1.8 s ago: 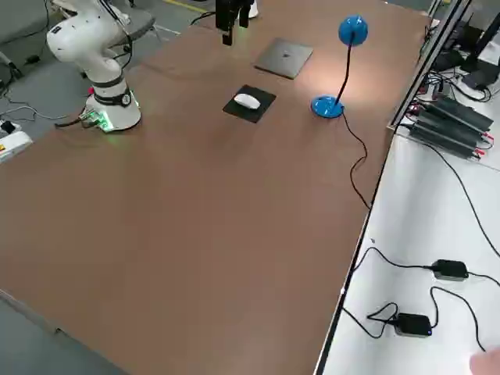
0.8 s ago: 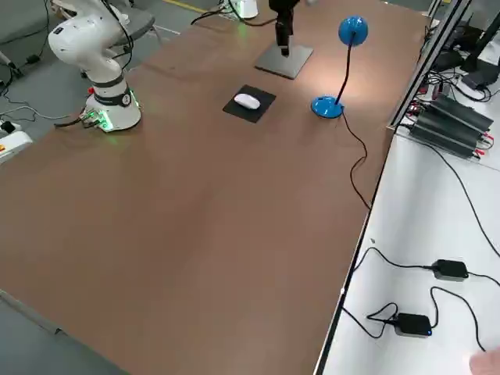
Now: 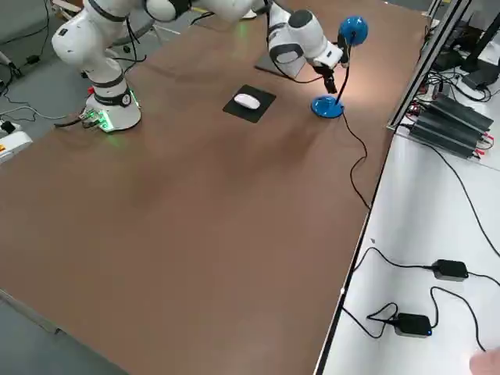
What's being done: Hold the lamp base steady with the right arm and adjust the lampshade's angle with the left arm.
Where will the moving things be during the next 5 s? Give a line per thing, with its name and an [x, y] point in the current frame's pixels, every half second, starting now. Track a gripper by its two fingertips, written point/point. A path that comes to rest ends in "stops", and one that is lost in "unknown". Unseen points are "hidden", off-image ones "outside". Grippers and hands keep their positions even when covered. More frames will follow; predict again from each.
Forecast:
left gripper: [333, 93]/[345, 66] [340, 104]/[351, 78] [340, 105]/[351, 82] stops

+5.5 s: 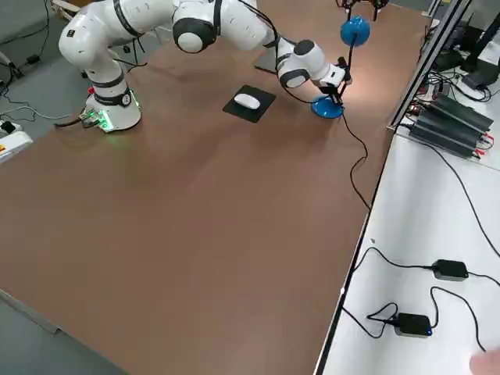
right gripper: [348, 20]/[374, 20] [347, 25]/[372, 27] [345, 30]/[370, 34] [344, 30]/[368, 35] [345, 33]/[366, 36] [348, 35]/[364, 34] [350, 36]/[364, 32] stops

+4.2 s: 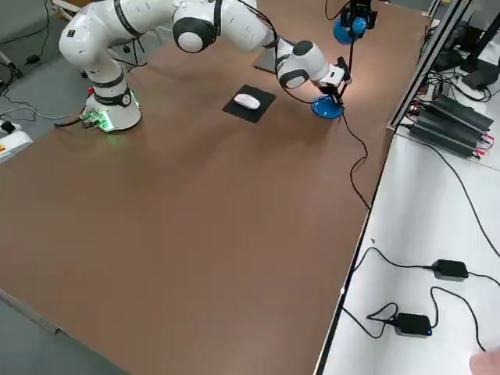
right gripper: [351, 36]/[363, 30] [352, 36]/[363, 30] [354, 36]/[362, 29] [356, 36]/[362, 29] [357, 36]/[362, 28] [359, 37]/[362, 28] [358, 37]/[361, 28] [354, 36]/[360, 29] [352, 35]/[362, 33] [349, 32]/[364, 33] [346, 18]/[361, 19]

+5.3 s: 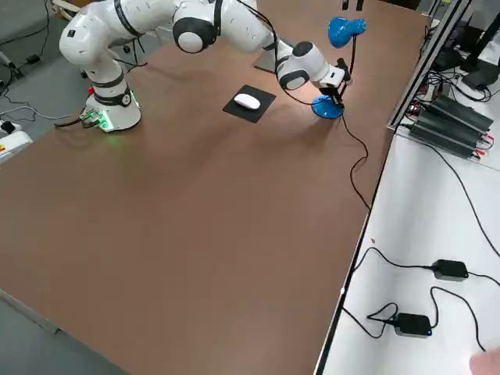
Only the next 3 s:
left gripper: [341, 106]/[350, 85] [343, 108]/[351, 85] [344, 108]/[352, 83] [342, 105]/[349, 78] [324, 94]/[330, 69] [306, 82]/[312, 61] [291, 73]/[298, 54]

